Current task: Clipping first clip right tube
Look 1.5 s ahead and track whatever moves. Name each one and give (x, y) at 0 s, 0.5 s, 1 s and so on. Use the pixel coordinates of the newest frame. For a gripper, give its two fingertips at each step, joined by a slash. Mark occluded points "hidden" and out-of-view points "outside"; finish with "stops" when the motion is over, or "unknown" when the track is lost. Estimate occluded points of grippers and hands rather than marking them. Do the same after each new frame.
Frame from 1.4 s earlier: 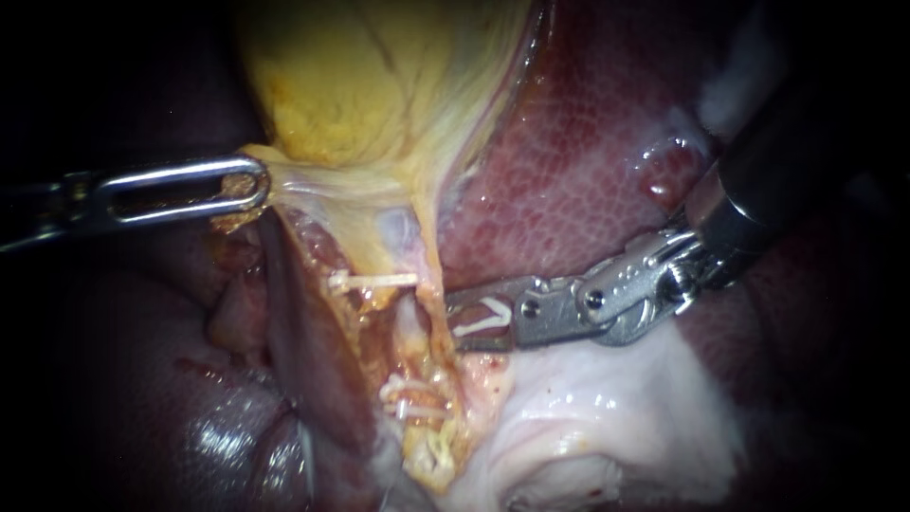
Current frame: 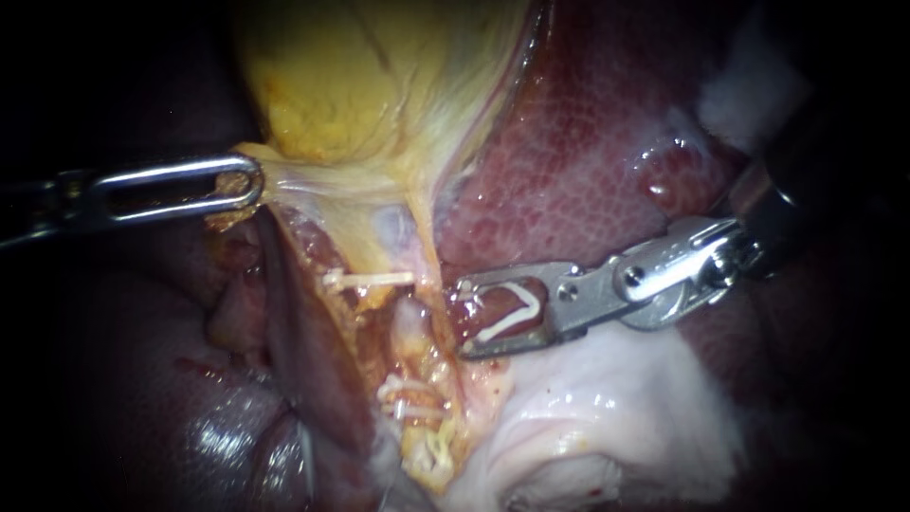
white surgical clip: (505, 314) (470, 344) (473, 381) (463, 394)
right gripper: (455, 286)/(461, 356) (423, 315)/(427, 389) (428, 356)/(435, 425) (422, 377)/(424, 432)

